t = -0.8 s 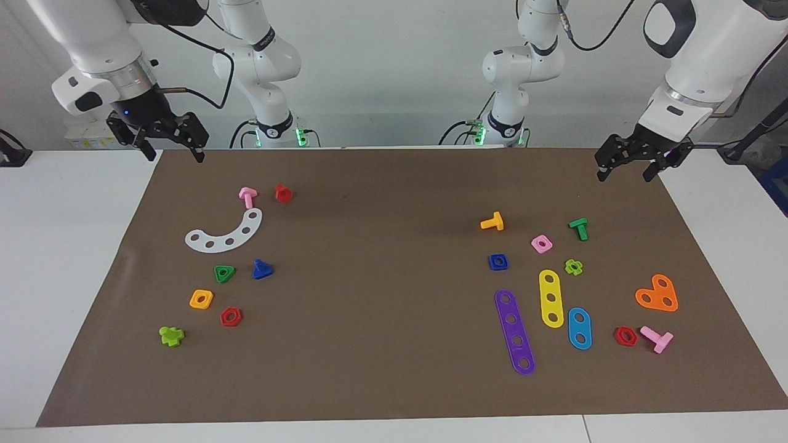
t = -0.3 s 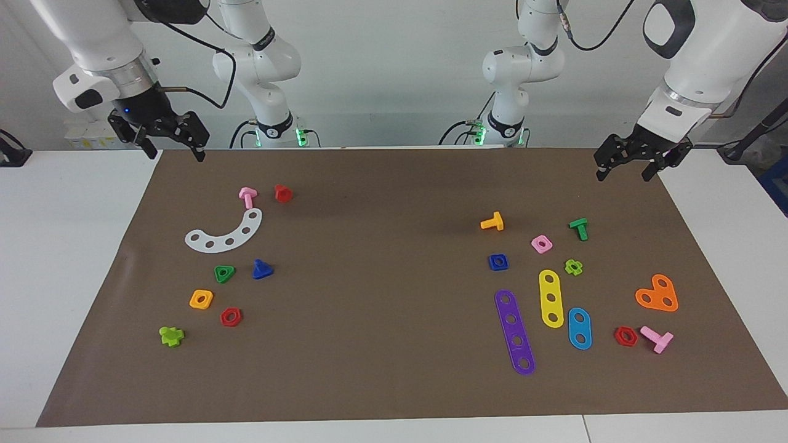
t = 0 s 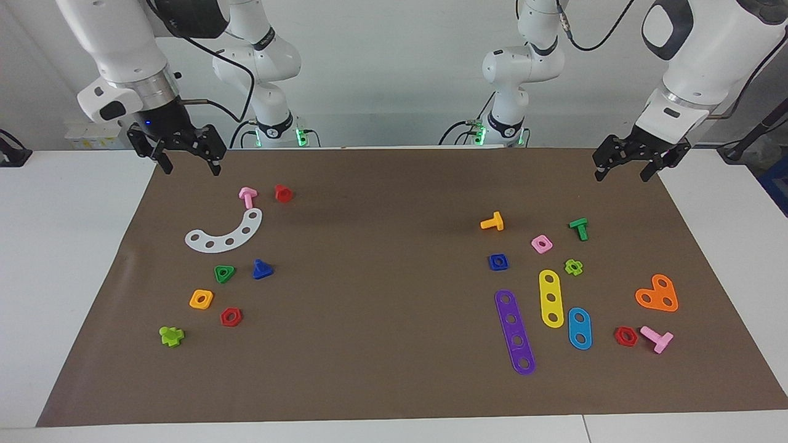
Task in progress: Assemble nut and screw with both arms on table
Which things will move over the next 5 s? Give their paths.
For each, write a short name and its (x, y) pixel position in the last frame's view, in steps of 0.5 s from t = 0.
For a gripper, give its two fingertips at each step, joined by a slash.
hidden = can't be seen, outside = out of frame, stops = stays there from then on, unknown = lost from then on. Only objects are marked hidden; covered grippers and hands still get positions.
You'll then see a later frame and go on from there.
blue triangular-head screw: (262, 269) (262, 269) (262, 269) (262, 269) (277, 268) (329, 266) (388, 271) (414, 282) stops
blue square nut: (497, 262) (497, 262) (497, 262) (497, 262) (498, 262) (499, 262) (500, 262) (502, 263) (493, 265) (456, 269) (428, 273)
robot's left gripper: (601, 177)/(644, 177) (558, 207)/(597, 207) (517, 239)/(550, 236) (493, 261)/(520, 256) (490, 266)/(516, 262) (490, 265)/(511, 263) (492, 263)/(507, 262) (495, 263)/(511, 262) (489, 268)/(506, 267) (439, 269)/(456, 269) (417, 275)/(435, 274)
robot's right gripper: (171, 172)/(216, 174) (221, 233)/(260, 229) (239, 267)/(273, 260) (253, 268)/(267, 264) (258, 268)/(265, 266) (331, 257)/(338, 256) (391, 266)/(398, 266) (411, 277)/(419, 277) (397, 274)/(428, 273) (309, 257)/(349, 258) (201, 224)/(242, 227)

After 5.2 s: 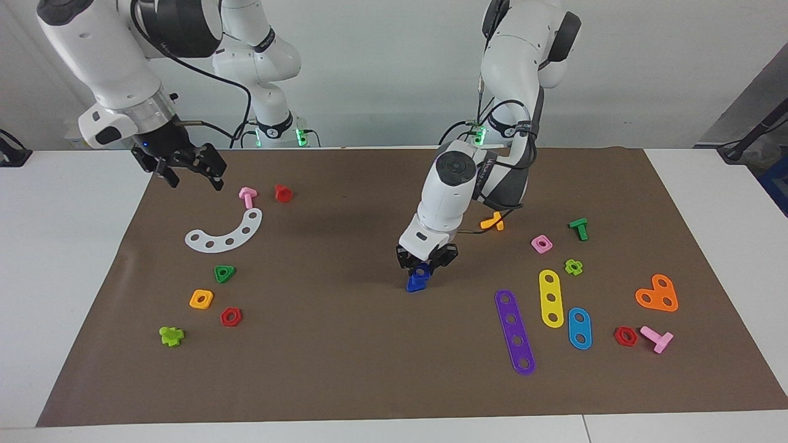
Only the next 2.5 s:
robot's left gripper: (412, 273)/(429, 273) (408, 275)/(425, 274) (406, 280)/(423, 278) (403, 280)/(436, 276) (484, 262)/(521, 259) (578, 227)/(614, 228)
robot's right gripper: (178, 187)/(219, 190) (143, 159)/(186, 161) (153, 159)/(196, 162) stops

